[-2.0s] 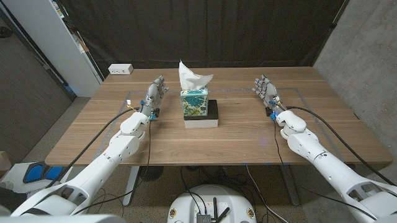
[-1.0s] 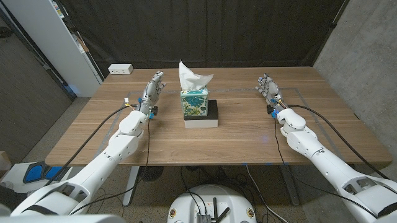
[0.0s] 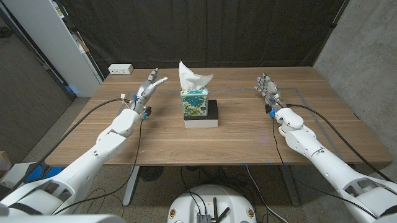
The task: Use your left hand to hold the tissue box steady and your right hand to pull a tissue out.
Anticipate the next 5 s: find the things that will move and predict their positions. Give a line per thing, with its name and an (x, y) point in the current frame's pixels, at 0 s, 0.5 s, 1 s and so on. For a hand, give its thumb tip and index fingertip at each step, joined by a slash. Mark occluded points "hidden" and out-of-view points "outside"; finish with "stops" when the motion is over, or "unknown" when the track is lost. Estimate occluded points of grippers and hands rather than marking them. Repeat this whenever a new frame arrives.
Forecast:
left robot hand: (167, 78)/(157, 69) (167, 81)/(156, 70) (166, 84)/(155, 73) (167, 87)/(154, 76) (167, 90)/(155, 78) (168, 93)/(155, 81) (168, 95)/(156, 83) (169, 98)/(157, 84) (169, 100)/(157, 86) (173, 103)/(163, 87) (177, 105)/(169, 87)

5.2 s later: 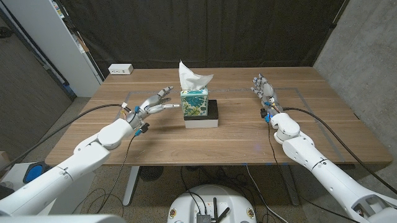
green floral tissue box: (194, 102) (194, 102) (194, 102) (194, 102) (194, 100) (195, 99) (194, 98) (193, 94) (191, 90) (189, 88) (188, 87)
white tissue: (193, 79) (193, 79) (193, 79) (193, 79) (192, 78) (192, 77) (191, 76) (189, 72) (187, 68) (186, 66) (185, 65)
left robot hand: (179, 106)/(172, 87) (183, 106)/(178, 86) (185, 105)/(182, 85) (188, 105)/(185, 84) (188, 104)/(185, 84) (188, 102)/(185, 84) (188, 101)/(184, 83) (185, 97)/(182, 79) (184, 94)/(180, 75) (182, 92)/(178, 72) (180, 92)/(177, 72)

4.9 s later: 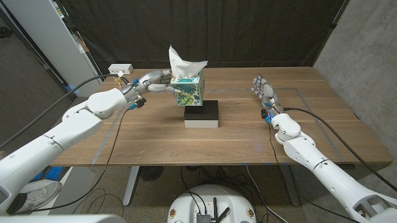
right robot hand: (262, 81)/(259, 75) (265, 83)/(262, 77) (267, 85)/(265, 80) (269, 87)/(267, 81) (271, 89)/(269, 84) (272, 92)/(270, 86) (273, 94)/(271, 88) (274, 94)/(272, 87) (273, 92)/(271, 86) (273, 88)/(270, 81) (273, 84)/(270, 77)

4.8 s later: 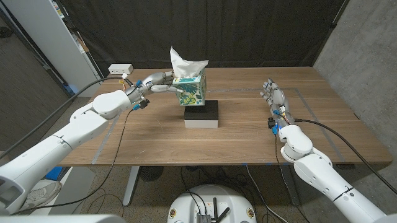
right robot hand: (273, 85)/(269, 79) (274, 82)/(270, 75) (275, 77)/(271, 71) (276, 74)/(272, 67) (276, 69)/(272, 62) (277, 64)/(272, 57) (279, 59)/(274, 53) (277, 57)/(274, 51) (269, 54)/(270, 49) (261, 52)/(265, 48) (255, 51)/(261, 47)

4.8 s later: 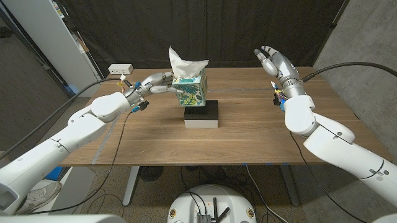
right robot hand: (256, 51)/(262, 47) (253, 51)/(259, 46) (250, 52)/(257, 45) (247, 53)/(254, 44) (243, 52)/(249, 42) (237, 52)/(243, 42) (230, 53)/(235, 42) (222, 54)/(227, 42) (215, 56)/(218, 44) (207, 58)/(209, 46) (200, 61)/(202, 49)

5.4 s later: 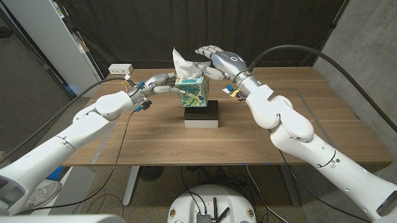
white tissue: (189, 67) (188, 66) (187, 66) (187, 67) (187, 67) (188, 66) (192, 64) (194, 63) (196, 60) (197, 58) (197, 56)
right robot hand: (194, 63)/(195, 51) (188, 66)/(188, 54) (187, 69)/(185, 58) (192, 69)/(191, 61) (193, 69)/(192, 61) (195, 66)/(193, 59) (197, 60)/(196, 52) (200, 55)/(199, 47) (201, 51)/(201, 42) (203, 45)/(203, 37) (204, 42)/(204, 34)

